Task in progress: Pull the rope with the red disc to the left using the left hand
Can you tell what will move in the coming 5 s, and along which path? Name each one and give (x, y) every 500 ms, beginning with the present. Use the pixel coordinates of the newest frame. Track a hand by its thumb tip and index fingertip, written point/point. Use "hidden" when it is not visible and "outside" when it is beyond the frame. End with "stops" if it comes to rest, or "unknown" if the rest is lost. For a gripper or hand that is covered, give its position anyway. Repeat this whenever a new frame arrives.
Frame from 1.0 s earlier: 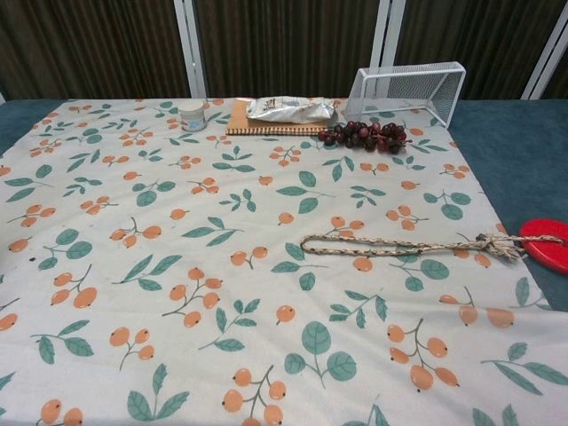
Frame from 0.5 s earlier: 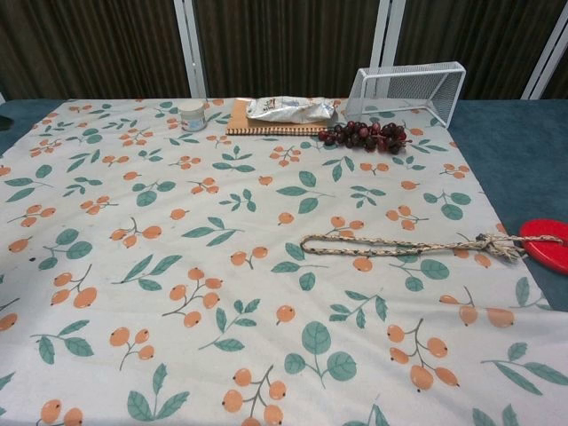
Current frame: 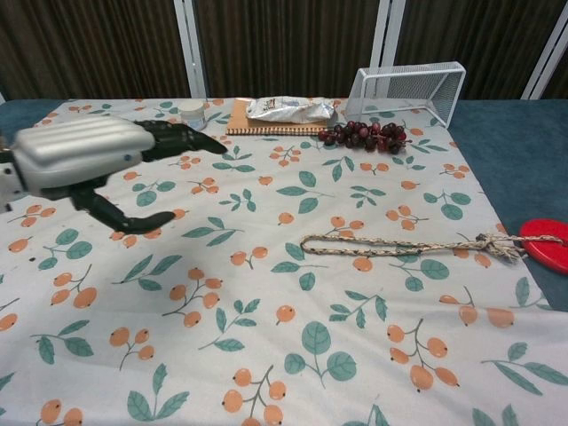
red disc: (556, 246) (556, 246) (556, 246) (556, 246) (545, 247) (518, 249) (478, 251) (326, 250) (76, 236) (38, 235) (38, 235)
braided beige rope: (433, 247) (433, 247) (433, 247) (433, 247) (420, 248) (388, 251) (348, 241) (199, 222) (12, 216) (12, 224) (16, 225)
five-fingered robot hand: (174, 215)/(226, 151) (232, 245)/(296, 190) (261, 261)/(328, 212) (263, 270)/(321, 231) (259, 270)/(295, 247) (255, 258)/(257, 245) (222, 230)/(215, 220) (73, 188)/(61, 182) outside outside outside

